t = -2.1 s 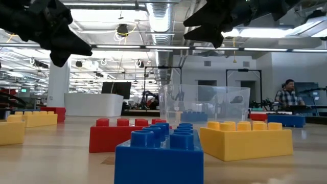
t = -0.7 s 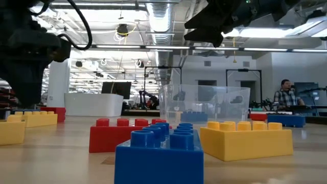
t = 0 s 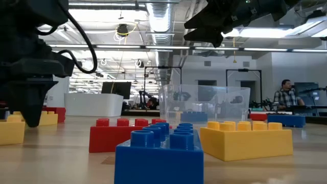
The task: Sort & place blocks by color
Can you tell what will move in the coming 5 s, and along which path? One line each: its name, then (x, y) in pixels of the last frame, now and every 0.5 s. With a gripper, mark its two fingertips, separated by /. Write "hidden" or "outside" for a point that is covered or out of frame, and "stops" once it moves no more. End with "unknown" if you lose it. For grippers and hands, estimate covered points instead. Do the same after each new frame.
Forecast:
yellow block: (34, 119) (77, 101) (113, 55) (149, 9) (150, 14) (152, 19) (153, 24) (209, 23) (305, 19) hidden hidden
robot's left gripper: (20, 129)/(32, 133) (73, 102)/(74, 102) (143, 37)/(143, 30) (153, 12)/(152, 5) (156, 21)/(155, 15) (156, 20)/(155, 14) (156, 28)/(156, 16) (155, 45)/(157, 29) (154, 46)/(157, 30) stops
robot's right gripper: (184, 27)/(185, 38) (184, 31)/(186, 42) (182, 27)/(185, 38) (173, 5)/(177, 19) outside/(164, 17) outside/(151, 21) (148, 7)/(150, 16) (188, 18)/(188, 26) outside/(313, 24) outside outside

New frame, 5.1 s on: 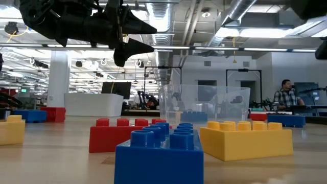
robot's left gripper: (154, 48)/(156, 32) (154, 49)/(156, 34) (153, 52)/(156, 37) (153, 53)/(156, 38) (149, 57)/(150, 42) (78, 88)/(78, 85) (41, 96)/(39, 97) (48, 100)/(40, 105) (43, 107)/(27, 113) (46, 107)/(30, 112) (39, 98)/(25, 101)
robot's right gripper: outside (285, 71)/(287, 73) (264, 74)/(268, 74) (273, 94)/(278, 95) (268, 99)/(273, 100) (261, 96)/(266, 98) (262, 96)/(267, 98) (261, 96)/(266, 98) (261, 95)/(265, 97) stops

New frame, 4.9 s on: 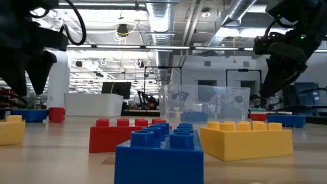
blue block: (29, 116) (29, 116) (27, 117) (22, 117) (24, 111) (94, 60) (167, 48) (187, 73) (190, 93) (193, 112) (193, 116)
robot's left gripper: (41, 93)/(26, 96) (42, 106)/(32, 108) (33, 112)/(18, 111) (30, 107)/(16, 106) (24, 124)/(13, 125) (94, 69)/(91, 66) (170, 43)/(170, 38) (188, 81)/(191, 77) (179, 69)/(183, 64) (134, 66)/(133, 62) (103, 93)/(94, 86)
robot's right gripper: (260, 95)/(264, 97) (258, 94)/(262, 96) (258, 94)/(262, 96) (258, 93)/(262, 96) (257, 93)/(261, 96) (242, 71)/(244, 79) (229, 39)/(228, 49) (226, 35)/(226, 45) (227, 35)/(226, 46) (231, 41)/(230, 51) (228, 30)/(227, 43)

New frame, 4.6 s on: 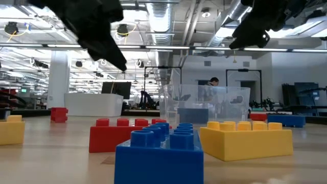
red block: (258, 117) (258, 117) (258, 117) (258, 117) (258, 117) (257, 117) (257, 116) (256, 115) (220, 76) (183, 37) (172, 32)
robot's left gripper: (125, 68)/(125, 63) (89, 102)/(73, 95) (78, 67)/(57, 59) (108, 1)/outside outside outside (121, 5)/outside (121, 5)/outside (123, 17)/(122, 4) (149, 32)/(153, 14) (159, 33)/(162, 14)
robot's right gripper: (231, 37)/(230, 48) (227, 30)/(227, 43) (220, 23)/(218, 38) (229, 68)/(238, 69) (246, 96)/(256, 96) (252, 111)/(265, 110) (254, 117)/(265, 116) (254, 115)/(259, 115) (216, 64)/(219, 68) (185, 37)/(187, 44) (165, 24)/(167, 32)

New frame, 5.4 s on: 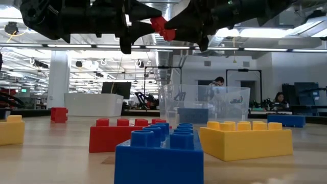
red block: (163, 29) (143, 46) (124, 64) (105, 80) hidden hidden hidden hidden hidden hidden hidden
robot's left gripper: (160, 27)/(161, 15) (159, 35)/(160, 30) (128, 60)/(131, 59) (103, 75)/(108, 74) (100, 76)/(111, 75) (127, 35)/(132, 28) (128, 22)/(130, 14) stops
robot's right gripper: (165, 26)/(167, 35) (167, 35)/(171, 47) (173, 54)/(178, 63) (173, 54)/(177, 63) (173, 54)/(177, 63) (176, 61)/(181, 69) (205, 53)/(208, 60) (259, 75)/(263, 79) (286, 103)/(291, 106) (286, 118)/(294, 115) (290, 132)/(295, 130)

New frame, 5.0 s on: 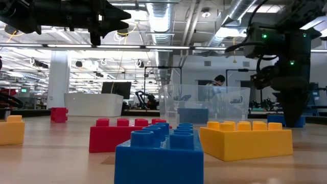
blue block: (286, 121) (287, 113) (229, 51) (225, 73) (220, 96) (221, 110) (223, 118) stops
robot's right gripper: (290, 132)/(295, 130) (290, 117)/(293, 117) (227, 52)/(228, 58) (213, 48)/(213, 55) (212, 81)/(215, 87) (210, 73)/(213, 83) (205, 59)/(207, 70) (200, 24)/(199, 38) outside (206, 34)/(195, 45) (236, 70)/(211, 87)

